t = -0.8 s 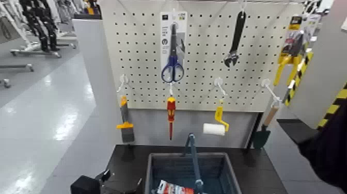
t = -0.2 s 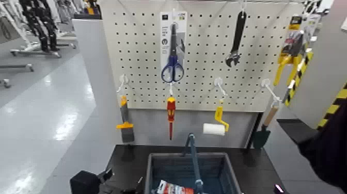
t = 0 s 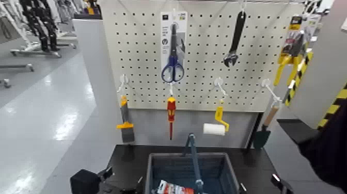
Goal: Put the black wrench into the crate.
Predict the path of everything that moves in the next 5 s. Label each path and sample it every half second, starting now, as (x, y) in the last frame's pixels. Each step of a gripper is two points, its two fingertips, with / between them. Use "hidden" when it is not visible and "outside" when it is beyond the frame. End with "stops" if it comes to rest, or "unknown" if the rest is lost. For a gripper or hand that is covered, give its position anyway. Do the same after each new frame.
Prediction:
black adjustable wrench: (235, 40) (236, 40) (236, 40) (236, 40) (236, 40) (236, 40) (236, 40) (235, 39) (237, 34) (243, 22) (248, 12)
robot's left gripper: (112, 171)/(143, 181) (115, 172)/(144, 184) (117, 170)/(145, 183) (120, 169)/(147, 182) (121, 168)/(148, 182) stops
robot's right gripper: (242, 190)/(274, 180) (244, 160)/(274, 151) (241, 133)/(269, 124) (238, 107)/(265, 97) (232, 86)/(257, 75) (226, 64)/(250, 51) (221, 48)/(240, 37) (226, 39)/(230, 36) (227, 37)/(228, 37) (231, 30)/(232, 30) (244, 2)/(245, 1)

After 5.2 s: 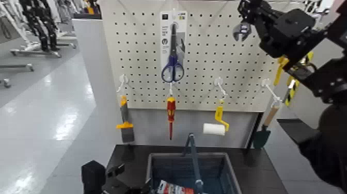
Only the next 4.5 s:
black adjustable wrench: (249, 9) (240, 59) (225, 115) (217, 152) (216, 167) (215, 173) hidden hidden hidden hidden
red and white tube: (179, 190) (179, 190) (179, 190) (179, 190) (179, 190) (183, 190) (188, 189) stops
robot's right gripper: (244, 5)/(245, 4) (233, 56)/(233, 55) (220, 112)/(221, 112) (212, 148)/(212, 148) (211, 166)/(211, 165) (208, 170)/(215, 167) (207, 171)/(223, 164) (214, 168)/(237, 158) (230, 180)/(260, 172) (234, 193)/(267, 187)

